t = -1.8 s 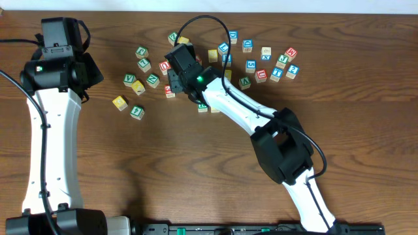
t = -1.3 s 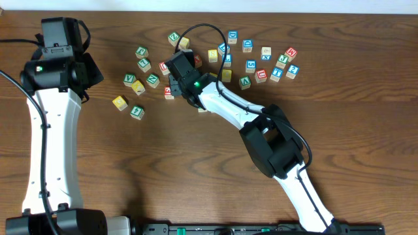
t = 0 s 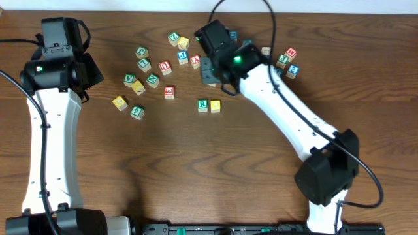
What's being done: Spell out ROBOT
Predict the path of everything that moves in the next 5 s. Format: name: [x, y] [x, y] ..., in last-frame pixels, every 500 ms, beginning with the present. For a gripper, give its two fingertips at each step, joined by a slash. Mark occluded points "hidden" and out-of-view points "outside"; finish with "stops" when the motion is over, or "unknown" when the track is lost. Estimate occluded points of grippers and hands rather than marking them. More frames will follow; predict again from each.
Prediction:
robot's right gripper: [214, 72]/[221, 71] [225, 100]/[232, 99] [224, 102]/[230, 102] [225, 99]/[231, 99] [224, 100]/[233, 101] [222, 100]/[236, 100] [227, 79]/[247, 79] [227, 77]/[257, 73] [231, 77]/[254, 73] [230, 74]/[252, 72] [238, 82]/[250, 81]

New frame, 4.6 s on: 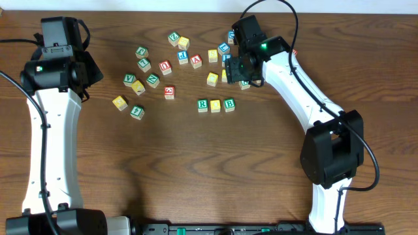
robot's left gripper: [67, 79]/[84, 72] [67, 79]/[84, 72] [67, 79]/[84, 72] [67, 79]/[84, 72] [67, 79]/[84, 72] [67, 79]/[84, 72] [67, 79]/[84, 72] [63, 81]/[87, 70] [57, 84]/[93, 67] stops
robot's right gripper: [230, 74]/[251, 72] [239, 83]/[249, 83] [238, 98]/[244, 97] [231, 102]/[234, 102] [227, 103]/[230, 102] [225, 103]/[230, 103] [223, 71]/[234, 71] [224, 57]/[236, 58] [221, 66]/[233, 67] [222, 73]/[231, 74] [224, 73]/[230, 74]

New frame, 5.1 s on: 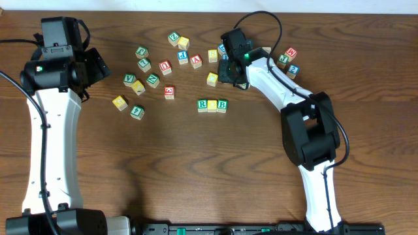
yellow O block: hidden hidden [236, 102] [232, 106] [231, 106] [231, 106] [231, 106] [231, 106] [231, 106] [228, 106] [227, 106]
robot's right gripper: [225, 74]/[231, 75] [236, 79]/[243, 79] [231, 103]/[237, 103] [228, 102]/[234, 102] [226, 101]/[235, 102] [233, 99]/[241, 100] [239, 105]/[245, 106] [240, 106]/[247, 107] [238, 106]/[245, 107] [235, 103]/[242, 103] [231, 89]/[241, 89]

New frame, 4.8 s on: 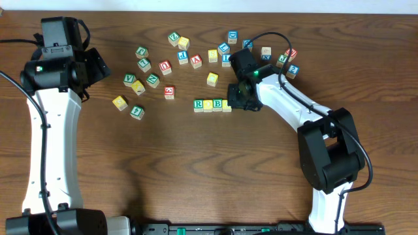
robot's right gripper: [234, 102]/[241, 103] [228, 64]/[239, 64] [229, 51]/[240, 51] [236, 52]/[246, 53] [271, 59]/[281, 62] [274, 68]/[284, 72] [271, 69]/[282, 74] [273, 69]/[283, 72] [273, 69]/[283, 72] [275, 72]/[282, 74] [276, 72]/[283, 74]

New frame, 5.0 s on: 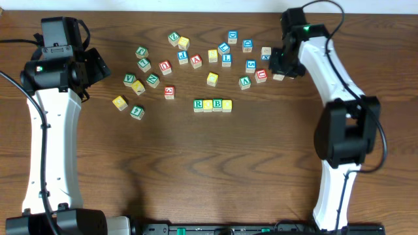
blue T block: [278, 74] [261, 82] [255, 99] [255, 99] [255, 99] [258, 98] [263, 101] stops
robot's right gripper: [276, 70]/[284, 72] [256, 77]/[264, 78] [243, 88]/[251, 88] [248, 91]/[257, 91] [256, 98]/[260, 98] [263, 96]/[266, 96] [274, 102]/[277, 103] [273, 93]/[276, 93] [268, 94]/[270, 94] [265, 98]/[265, 98] [264, 100]/[264, 100]

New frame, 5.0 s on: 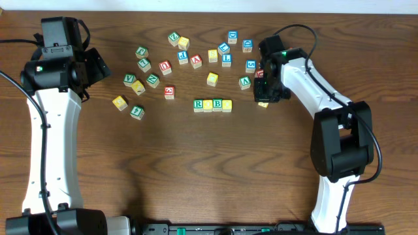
robot's right gripper: [264, 100]/[264, 100] [262, 105]/[262, 105] [256, 113]/[256, 113] [263, 97]/[263, 97] [270, 93]/[270, 93] [268, 94]/[268, 94] [259, 89]/[259, 89] [262, 93]/[262, 93] [263, 97]/[263, 97] [263, 101]/[263, 101] [260, 101]/[260, 101]

